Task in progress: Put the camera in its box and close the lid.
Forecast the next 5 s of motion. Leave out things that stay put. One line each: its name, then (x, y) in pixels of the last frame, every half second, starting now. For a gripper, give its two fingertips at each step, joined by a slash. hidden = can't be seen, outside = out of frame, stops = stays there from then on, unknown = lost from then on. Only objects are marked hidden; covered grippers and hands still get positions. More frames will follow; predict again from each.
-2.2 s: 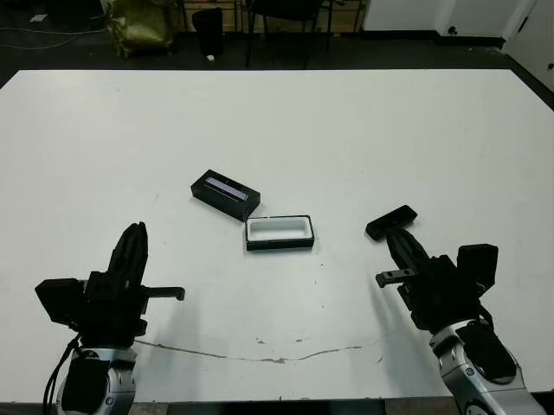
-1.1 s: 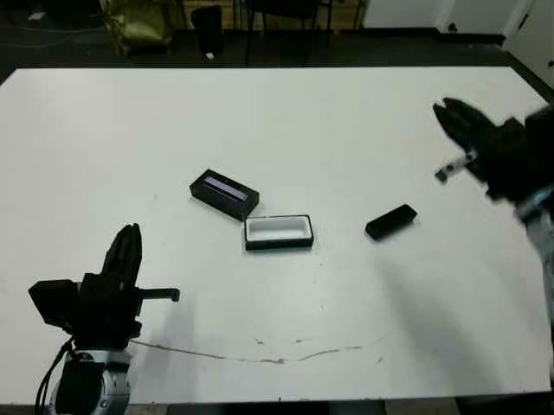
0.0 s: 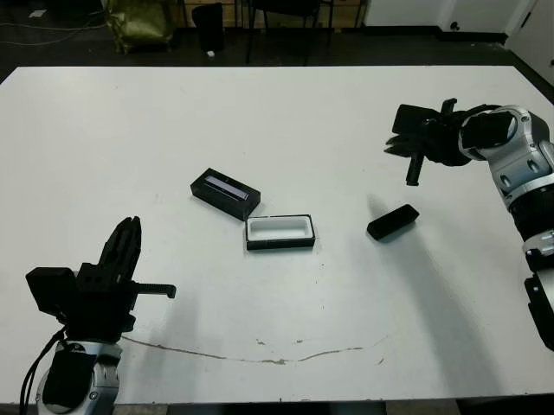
black camera: (391, 222) (391, 222) (391, 222) (391, 222) (392, 223) (394, 224) (395, 228) (395, 233) (396, 239) (396, 244) (388, 246)
right gripper: (383, 151)/(385, 143) (389, 176)/(390, 169) (390, 183)/(390, 176) (392, 197)/(393, 190) (396, 204)/(396, 197) (403, 206)/(403, 199) (406, 212)/(407, 205) (408, 221)/(409, 214) (414, 233)/(414, 226) (422, 244)/(421, 238) (416, 255)/(416, 249)

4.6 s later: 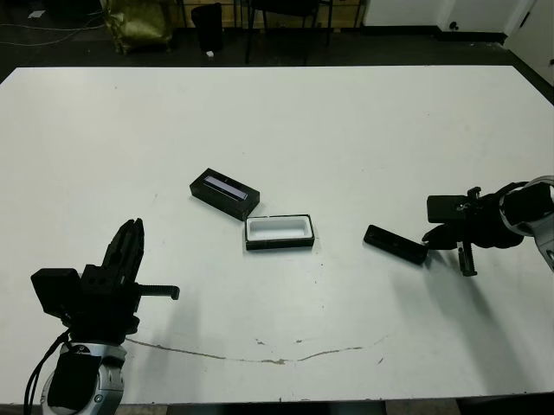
black camera: (396, 245) (386, 246) (378, 248) stops
right gripper: (423, 246)/(422, 239) (414, 258)/(414, 252) (403, 264)/(403, 257) (422, 262)/(422, 255) (420, 206)/(424, 198) (400, 221)/(418, 205) (371, 265)/(411, 228) (360, 274)/(409, 234) (359, 268)/(408, 236) (359, 267)/(408, 234) (359, 270)/(407, 239)

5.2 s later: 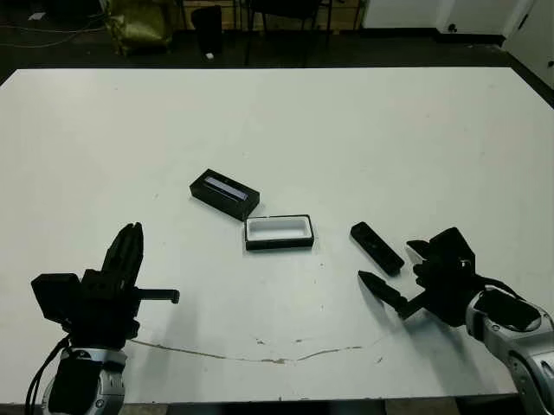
black camera: (378, 248) (377, 248) (377, 242) (379, 203) (348, 128) (293, 147) (282, 193) (283, 209) (280, 214) (278, 220) (278, 224)
left gripper: (131, 224)/(139, 222) (131, 224)/(139, 222) (131, 224)/(140, 222) (133, 225)/(141, 223) (137, 226)/(145, 224) (136, 227)/(144, 225) (137, 229)/(144, 227) (138, 229)/(146, 227) (140, 229)/(147, 227) (142, 230)/(151, 228) (145, 231)/(153, 229)
right gripper: (357, 271)/(406, 243) (365, 265)/(395, 246) (373, 255)/(389, 243) (378, 218)/(395, 203) (352, 148)/(368, 124) (303, 164)/(309, 138) (294, 204)/(294, 179) (296, 219)/(294, 194) (293, 222)/(289, 198) (292, 228)/(288, 205) (292, 232)/(289, 210)

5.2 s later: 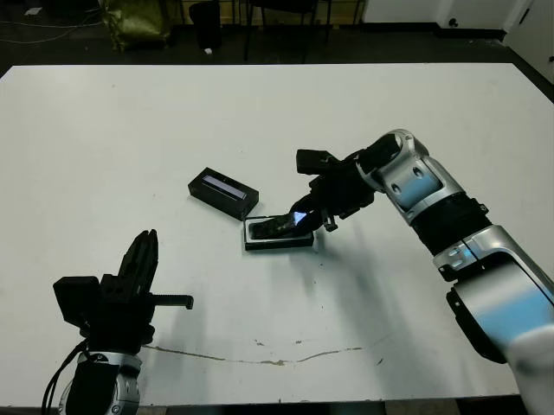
right gripper: (292, 233)/(289, 211) (288, 235)/(285, 211) (285, 231)/(282, 200) (283, 219)/(280, 173) (282, 208)/(278, 146) (282, 199)/(282, 149) (282, 193)/(291, 172) (273, 216)/(278, 208) (272, 229)/(277, 222) (290, 229)/(294, 221) (312, 225)/(317, 216)

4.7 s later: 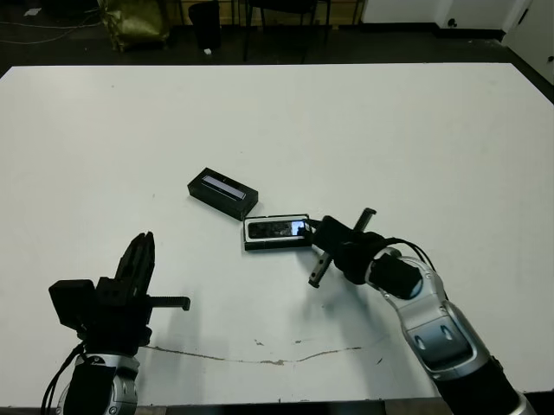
left gripper: (143, 233)/(151, 232) (138, 232)/(147, 230) (114, 143)/(124, 147) (178, 104)/(183, 112) (209, 103)/(212, 111) (224, 129)/(226, 136) (232, 153)/(234, 160) (236, 168)/(236, 174) (237, 173)/(237, 179) (236, 175)/(235, 182) (225, 171)/(224, 178)
right gripper: (299, 230)/(304, 220) (320, 221)/(325, 213) (366, 205)/(374, 199) (376, 226)/(383, 220) (379, 239)/(387, 233) (378, 245)/(386, 239) (378, 250)/(386, 245) (376, 254)/(384, 248) (376, 255)/(383, 251) (374, 254)/(382, 249) (372, 251)/(380, 246)

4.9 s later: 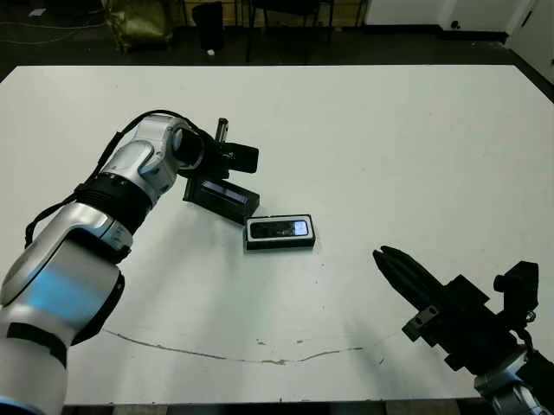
black box lid: (223, 198) (223, 198) (223, 198) (223, 198) (223, 198) (223, 198) (223, 198) (218, 201) (197, 204) (191, 217) (188, 225)
left gripper: (229, 171)/(228, 178) (211, 173)/(210, 180) (207, 175)/(205, 182) (203, 124)/(203, 131) (213, 109)/(215, 116) (242, 147)/(242, 153) (244, 176)/(242, 183) (239, 180)/(236, 187) (217, 182)/(216, 188) (218, 195)/(216, 202) (221, 208)/(219, 215)
right gripper: (373, 252)/(381, 246) (369, 249)/(377, 244) (367, 249)/(375, 244) (365, 248)/(373, 243) (364, 252)/(371, 246) (368, 257)/(376, 252) (370, 264)/(378, 259) (372, 268)/(380, 263) (370, 268)/(377, 263) (364, 259)/(372, 253) (363, 258)/(370, 252)

